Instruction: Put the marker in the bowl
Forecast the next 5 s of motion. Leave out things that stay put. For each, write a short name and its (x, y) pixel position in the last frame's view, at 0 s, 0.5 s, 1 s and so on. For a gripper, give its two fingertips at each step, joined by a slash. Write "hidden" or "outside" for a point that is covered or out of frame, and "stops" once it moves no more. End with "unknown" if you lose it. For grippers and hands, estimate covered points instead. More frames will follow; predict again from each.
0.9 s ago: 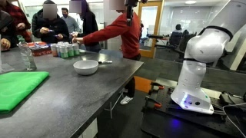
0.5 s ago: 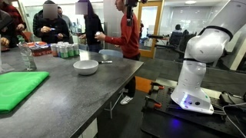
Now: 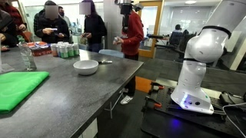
marker with black cap: (105, 62) (105, 62) (105, 62) (105, 62) (105, 62) (105, 62) (105, 59) (104, 52) (95, 53) (89, 56) hidden
gripper: (124, 32)/(125, 33) (115, 42)/(116, 45) (113, 52)/(115, 55) (110, 56)/(112, 59) (109, 59)/(110, 61) (109, 62)/(110, 63) (109, 60)/(109, 61) (110, 51)/(110, 52) (100, 52)/(101, 52) (95, 57)/(96, 57) (92, 56)/(93, 57)

